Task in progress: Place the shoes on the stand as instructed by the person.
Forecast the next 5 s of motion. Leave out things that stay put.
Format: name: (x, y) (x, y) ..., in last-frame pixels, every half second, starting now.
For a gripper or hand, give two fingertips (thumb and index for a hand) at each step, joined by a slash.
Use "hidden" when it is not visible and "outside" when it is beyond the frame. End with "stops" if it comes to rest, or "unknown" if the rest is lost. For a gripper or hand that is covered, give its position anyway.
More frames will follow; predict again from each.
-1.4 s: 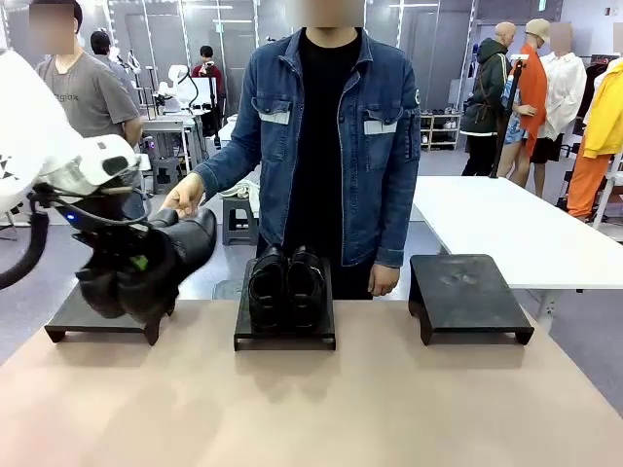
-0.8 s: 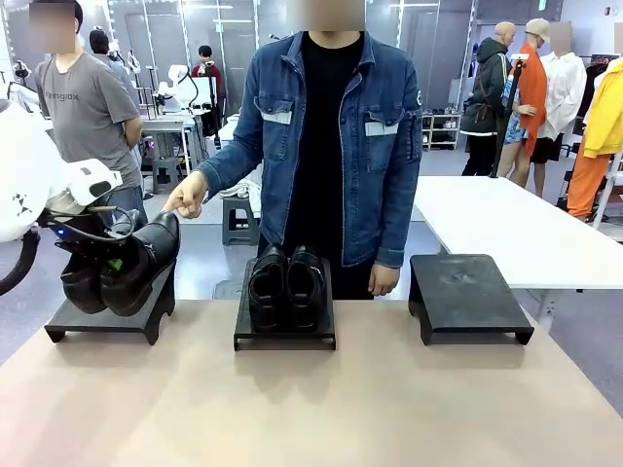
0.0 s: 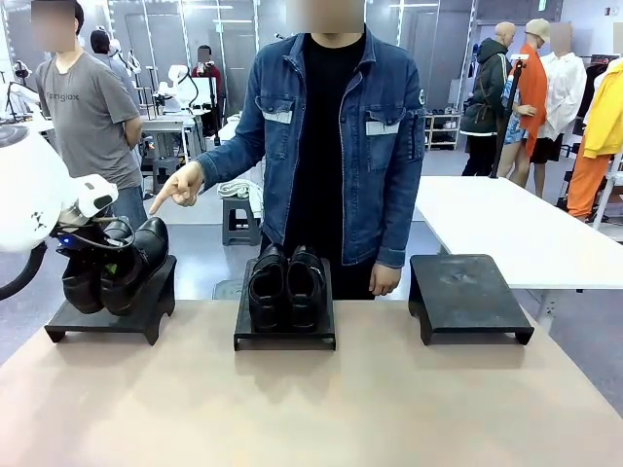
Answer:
pair of black leather shoes: (116, 267) (114, 274) (113, 283) stops
human hand on the left: (180, 198)/(150, 214) (178, 197)/(149, 211) (180, 200)/(151, 216) (196, 211)/(172, 221) (222, 227)/(206, 228) (246, 251)/(233, 251) (249, 274)/(243, 279) (245, 283)/(242, 289) (240, 290)/(238, 296) stops
human hand on the right: (371, 290)/(376, 296) (371, 290)/(376, 296) (370, 290)/(375, 296) (370, 289)/(374, 295) (370, 287)/(375, 293) (370, 286)/(374, 291) (367, 284)/(372, 289) (361, 285)/(366, 289) (357, 285)/(362, 290) stops
robot's left gripper: (111, 270)/(107, 269) (109, 278)/(106, 278) (121, 276)/(91, 275) (122, 269)/(86, 268) (122, 266)/(82, 265) (122, 267)/(82, 266) (122, 267)/(82, 266) (111, 252)/(71, 257) (28, 261)/(0, 282) outside outside

